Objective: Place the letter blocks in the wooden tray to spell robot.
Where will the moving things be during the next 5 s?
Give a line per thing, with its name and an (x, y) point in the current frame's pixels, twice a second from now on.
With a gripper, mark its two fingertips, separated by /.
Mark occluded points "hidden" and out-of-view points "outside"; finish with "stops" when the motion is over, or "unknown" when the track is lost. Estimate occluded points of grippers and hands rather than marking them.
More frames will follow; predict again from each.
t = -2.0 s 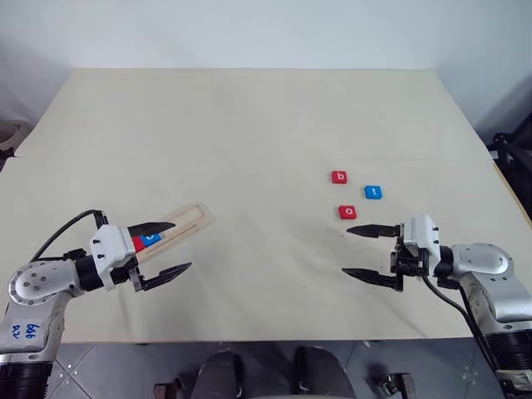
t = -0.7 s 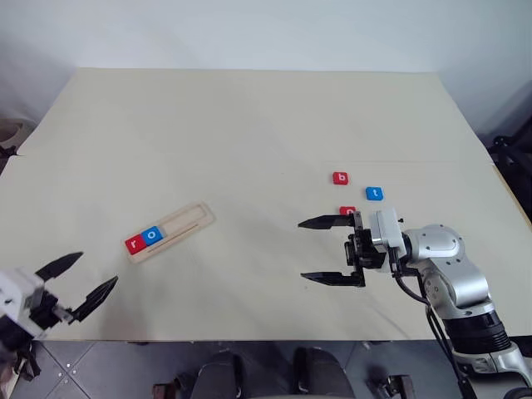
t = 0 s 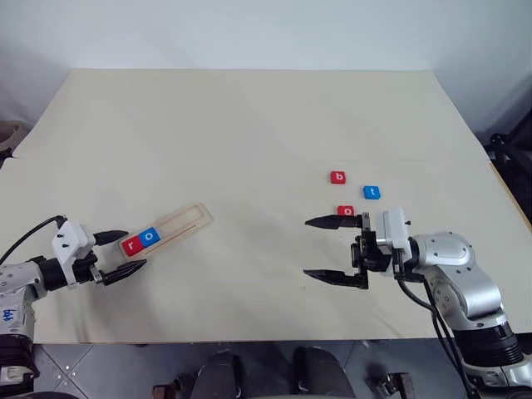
wooden tray: (166, 233) (199, 233) (237, 238) (275, 243) (281, 244) (280, 243) (279, 243) (277, 243) stops
red r block: (132, 245) (166, 242) (204, 240) (242, 239) (248, 239) (248, 239) (247, 239) (245, 239) stops
blue o block: (149, 237) (183, 235) (221, 237) (258, 239) (265, 239) (264, 239) (263, 239) (261, 240) stops
left gripper: (129, 233)/(147, 260) (165, 230)/(178, 259) (204, 228)/(212, 259) (243, 225)/(246, 259) (230, 224)/(235, 259) (206, 224)/(215, 261) (208, 219)/(219, 257) (218, 218)/(231, 256) stops
right gripper: (304, 223)/(303, 271) (319, 226)/(315, 272) (354, 242)/(343, 285) (388, 259)/(370, 298) (419, 255)/(393, 285) (439, 244)/(405, 263) (416, 212)/(383, 224) (389, 192)/(360, 204) (380, 185)/(350, 197) (373, 181)/(343, 194) (367, 177)/(336, 190)

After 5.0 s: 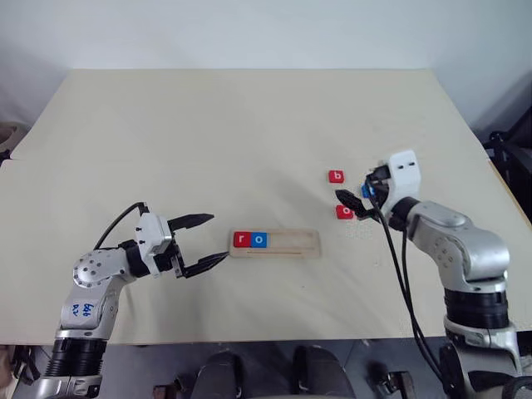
red b block: (336, 176) (335, 176) (333, 176) (355, 188) (354, 230) (354, 239) (353, 239) (350, 238) (316, 238) (283, 237) (274, 240)
left gripper: (214, 216)/(229, 253) (217, 215)/(232, 251) (221, 213)/(236, 250) (229, 211)/(240, 249) (232, 212)/(242, 249) (227, 216)/(237, 253) (227, 220)/(236, 261) (232, 228)/(239, 272) (227, 230)/(236, 272) (221, 232)/(232, 272) (219, 228)/(231, 268)
right gripper: (367, 177)/(336, 190) (354, 171)/(330, 182) (345, 174)/(327, 180) (364, 186)/(347, 193) (363, 229)/(343, 232) (376, 230)/(354, 249) (369, 231)/(366, 260) (346, 229)/(348, 248) (314, 229)/(315, 247) (282, 228)/(282, 246) (288, 223)/(285, 251)

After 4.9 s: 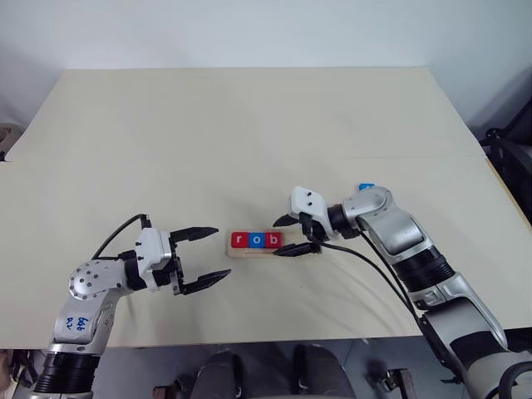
red o block: hidden (351, 214) (350, 213) (346, 212) (346, 212) (346, 212) (352, 217) (361, 225) (359, 240) (356, 250) (358, 250)
left gripper: (219, 229)/(231, 270) (220, 222)/(233, 261) (223, 215)/(235, 252) (228, 214)/(238, 251) (229, 214)/(239, 252) (229, 215)/(240, 253) (230, 215)/(242, 254) (232, 215)/(243, 254) (233, 216)/(244, 254) (231, 218)/(242, 257) (231, 223)/(242, 264)
right gripper: (273, 225)/(273, 254) (347, 212)/(334, 240) (404, 210)/(377, 234) (410, 206)/(380, 224) (396, 202)/(365, 216) (377, 198)/(346, 208) (368, 208)/(343, 215) (371, 223)/(353, 227) (379, 227)/(356, 239) (377, 233)/(365, 264) (358, 233)/(360, 267)

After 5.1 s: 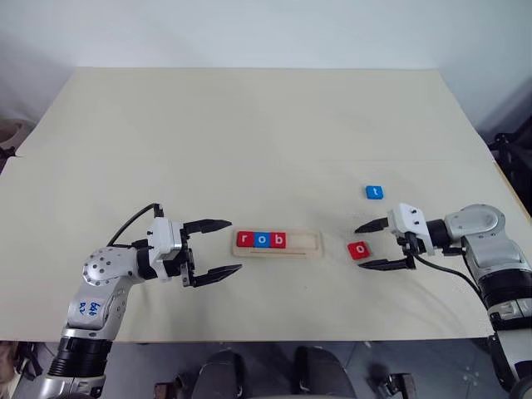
red o block: (358, 250) (351, 244) (303, 234) (294, 239) stops
right gripper: (354, 232)/(357, 265) (351, 235)/(352, 254) (303, 225)/(305, 244) (295, 229)/(296, 247) (317, 215)/(316, 250) (318, 244)/(316, 256) (296, 248)/(296, 252) (293, 244)/(293, 248) (299, 239)/(300, 243) (303, 221)/(303, 224) (313, 220)/(313, 223)

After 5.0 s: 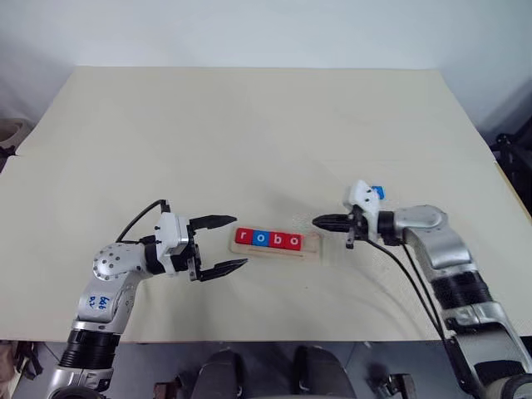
blue t block: (376, 193) (377, 194) (374, 193) (375, 192) (373, 189) (368, 224) (361, 246) (359, 246) (361, 247) (344, 241) (313, 235)
left gripper: (238, 219)/(249, 259) (241, 214)/(250, 254) (241, 213)/(250, 252) (238, 214)/(249, 254) (237, 214)/(248, 254) (244, 215)/(253, 256) (246, 210)/(254, 251) (238, 216)/(249, 256) stops
right gripper: (313, 220)/(313, 223) (414, 234)/(391, 254) (421, 230)/(389, 244) (390, 187)/(361, 196) (382, 188)/(366, 192) (378, 224)/(361, 229) (372, 239)/(342, 244) (374, 218)/(366, 250) (359, 227)/(362, 261) (344, 233)/(345, 250) (313, 227)/(313, 245)

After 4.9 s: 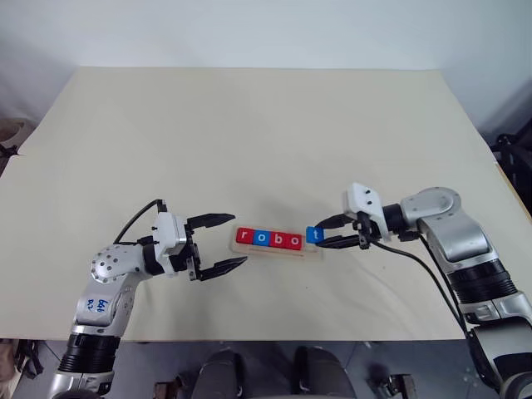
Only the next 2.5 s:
blue t block: (315, 234) (306, 239) (308, 243) stops
left gripper: (235, 216)/(248, 257) (234, 217)/(247, 258) (235, 214)/(248, 255) (235, 214)/(248, 255) (231, 215)/(244, 256) (215, 219)/(228, 258)
right gripper: (315, 226)/(315, 244) (306, 231)/(306, 249) (306, 222)/(306, 254) (300, 233)/(300, 241) (309, 238)/(310, 243) (343, 237)/(342, 249)

